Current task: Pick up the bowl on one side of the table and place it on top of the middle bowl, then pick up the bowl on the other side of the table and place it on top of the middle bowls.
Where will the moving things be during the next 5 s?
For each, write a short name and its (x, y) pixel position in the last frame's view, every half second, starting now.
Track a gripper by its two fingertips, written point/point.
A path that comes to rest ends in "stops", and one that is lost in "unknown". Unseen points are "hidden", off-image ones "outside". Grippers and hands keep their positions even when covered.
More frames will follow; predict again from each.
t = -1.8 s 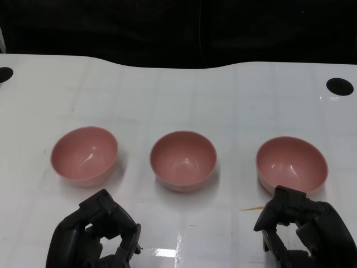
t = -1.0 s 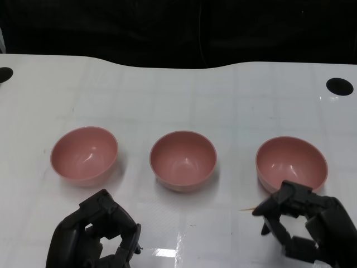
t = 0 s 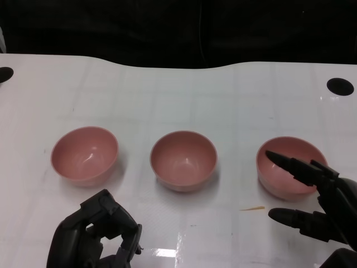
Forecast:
pink bowl: (292, 168) (292, 168) (292, 168) (290, 166) (282, 159) (257, 142) (233, 126) (211, 117) (200, 135) (188, 153) (183, 158)
left gripper: (140, 224)/(139, 233) (142, 224)/(141, 232) (143, 224)/(142, 232) (143, 224)/(141, 232) (144, 223)/(142, 231) (143, 223)/(142, 231) (143, 223)/(142, 231) (143, 222)/(142, 231) (147, 224)/(146, 231) (150, 225)/(149, 232) (151, 225)/(150, 232)
right gripper: (269, 213)/(266, 152) (274, 212)/(266, 153) (278, 211)/(266, 153) (274, 207)/(263, 156) (263, 198)/(257, 164) (244, 183)/(240, 152) (225, 167)/(223, 141) (209, 157)/(207, 135) (205, 171)/(194, 150) (200, 185)/(181, 164) (197, 192)/(173, 160)

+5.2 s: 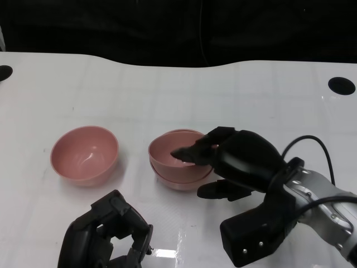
pink bowl: (84, 156) (84, 156) (84, 156) (84, 156) (84, 156) (84, 156) (84, 156) (84, 156) (84, 156) (80, 155) (98, 121)
left gripper: (151, 225)/(150, 232) (147, 224)/(145, 231) (143, 222)/(144, 217) (145, 225)/(144, 196) (144, 224)/(140, 168) (129, 213)/(122, 141) (111, 202)/(107, 131) (104, 195)/(103, 134) (103, 194)/(105, 152) (101, 185)/(102, 160) (117, 156)/(112, 135)
right gripper: (197, 193)/(171, 154) (205, 191)/(186, 136) (233, 209)/(215, 178) (245, 212)/(232, 198) (256, 216)/(246, 214) (263, 220)/(253, 221) (263, 222)/(255, 223) (262, 225)/(253, 226) stops

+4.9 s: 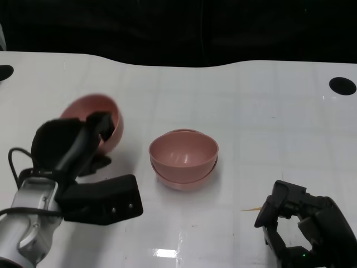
pink bowl: (90, 126) (127, 100) (162, 108) (175, 138) (181, 151) stops
left gripper: (111, 160)/(106, 139) (142, 142)/(136, 121) (162, 149)/(160, 125) (159, 168)/(183, 141) (160, 177)/(192, 124) (161, 189)/(179, 111) (156, 201)/(164, 130) (147, 212)/(150, 166) (138, 213)/(137, 192) (133, 212)/(130, 201) (131, 214)/(127, 205)
right gripper: (264, 225)/(255, 227) (264, 225)/(254, 227) (262, 225)/(253, 227) (262, 225)/(253, 227) (262, 225)/(253, 227) (261, 226)/(252, 228) (258, 227)/(249, 228) (255, 227)/(244, 228) stops

